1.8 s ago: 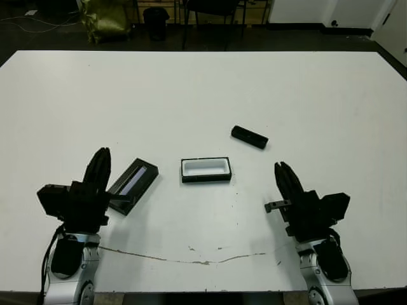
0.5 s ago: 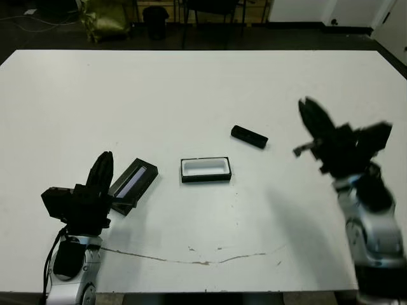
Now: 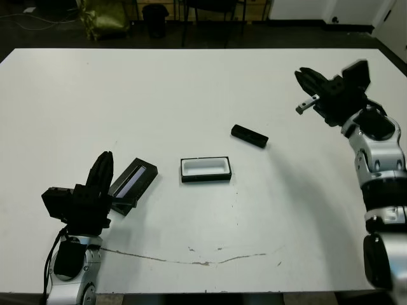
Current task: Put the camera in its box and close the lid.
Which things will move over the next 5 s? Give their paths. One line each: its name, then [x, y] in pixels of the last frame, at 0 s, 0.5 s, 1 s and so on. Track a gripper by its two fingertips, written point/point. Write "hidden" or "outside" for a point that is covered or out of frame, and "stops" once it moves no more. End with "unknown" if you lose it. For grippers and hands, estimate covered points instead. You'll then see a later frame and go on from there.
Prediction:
right gripper: [295, 72]/[300, 68] [268, 93]/[271, 89] [259, 107]/[261, 103] [255, 121]/[261, 109] [252, 135]/[261, 112] [251, 143]/[265, 108] [250, 148]/[266, 117] [247, 154]/[264, 125] [248, 155]/[265, 130] [250, 150]/[263, 132] [250, 143]/[257, 132]

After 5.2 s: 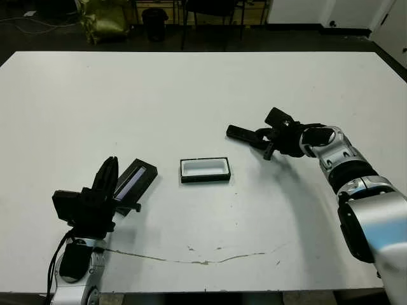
small black camera: [245, 136] [238, 131] [224, 140] [207, 158] [202, 161] [201, 158] [204, 159] [207, 161] [210, 163] [208, 164] [205, 165]
right gripper: [249, 144]/[256, 132] [243, 140]/[248, 128] [233, 149]/[235, 136] [220, 165]/[217, 150] [215, 166]/[212, 151] [213, 164]/[211, 149] [216, 165]/[213, 150] [219, 166]/[216, 152] [222, 168]/[219, 154] [221, 169]/[217, 155] [218, 170]/[213, 156]

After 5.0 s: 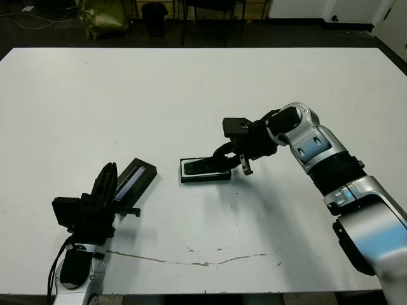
left gripper: [109, 163]/[115, 163] [109, 163]/[114, 163] [108, 163]/[113, 163] [107, 163]/[113, 163] [107, 163]/[113, 163] [107, 162]/[112, 163] [104, 159]/[109, 159] [104, 160]/[117, 166] [106, 168]/[135, 185] [98, 169]/[148, 187] [107, 178]/[151, 193]
right gripper: [218, 170]/[213, 156] [215, 170]/[211, 156] [215, 172]/[211, 157] [212, 176]/[203, 149] [206, 164]/[199, 121] [227, 119]/[239, 85] [263, 127]/[278, 116] [274, 158]/[280, 156] [270, 163]/[277, 161] stops

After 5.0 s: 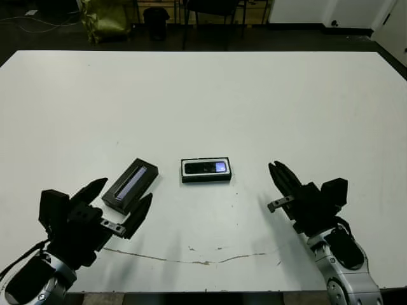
black box lid with purple stripe: [130, 186] [130, 186] [130, 186] [130, 186] [130, 186] [130, 186] [130, 186] [130, 186] [130, 186] [137, 188] [131, 162]
left gripper: [107, 178]/[152, 193] [94, 180]/[141, 195] [96, 179]/[142, 196] [99, 178]/[143, 197] [101, 178]/[144, 198] [102, 181]/[145, 199] [104, 184]/[145, 200] [106, 186]/[147, 198] [112, 181]/[148, 195] [126, 180]/[150, 199] [119, 156]/[139, 175]
right gripper: [269, 163]/[275, 161] [269, 165]/[275, 163] [269, 167]/[275, 165] [269, 169]/[275, 167] [269, 171]/[275, 169] [268, 172]/[274, 170] stops

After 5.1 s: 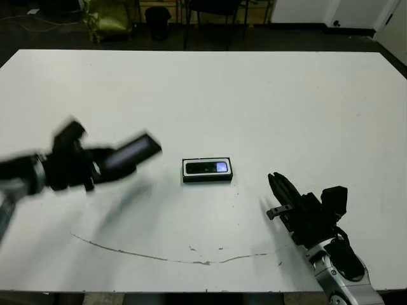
black box lid with purple stripe: [128, 155] [161, 109] [194, 135] [193, 153] [198, 156] [206, 151] [207, 153] [208, 152] [210, 149] [212, 151] [211, 154]
left gripper: [117, 150]/[137, 168] [149, 97]/[164, 128] [186, 121]/[194, 152] [186, 140]/[192, 169] [192, 141]/[194, 172] [201, 135]/[196, 167] [205, 136]/[195, 167] [206, 134]/[195, 166] [208, 132]/[198, 164] [208, 134]/[198, 165] [207, 138]/[198, 169]
right gripper: [268, 174]/[275, 173] [267, 175]/[273, 174] [275, 172]/[281, 171] [278, 171]/[284, 169] [279, 170]/[285, 169] [278, 171]/[284, 170] stops

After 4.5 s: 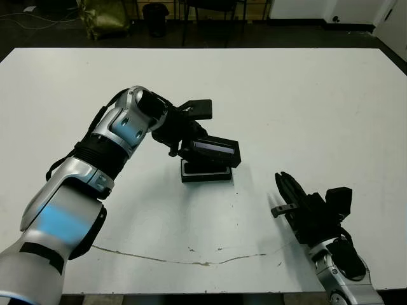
black box lid with purple stripe: [212, 151] [211, 154] [210, 158] [210, 161] [209, 162] [209, 161] [207, 158] [207, 158] [207, 161] [207, 165] [207, 169]
left gripper: [208, 134]/[198, 165] [207, 138]/[198, 169] [207, 141]/[198, 172] [206, 144]/[198, 174] [206, 145]/[199, 176] [207, 148]/[199, 179] [209, 152]/[198, 186] [208, 152]/[198, 187] [207, 153]/[198, 186] [205, 154]/[198, 186] [203, 159]/[199, 191]

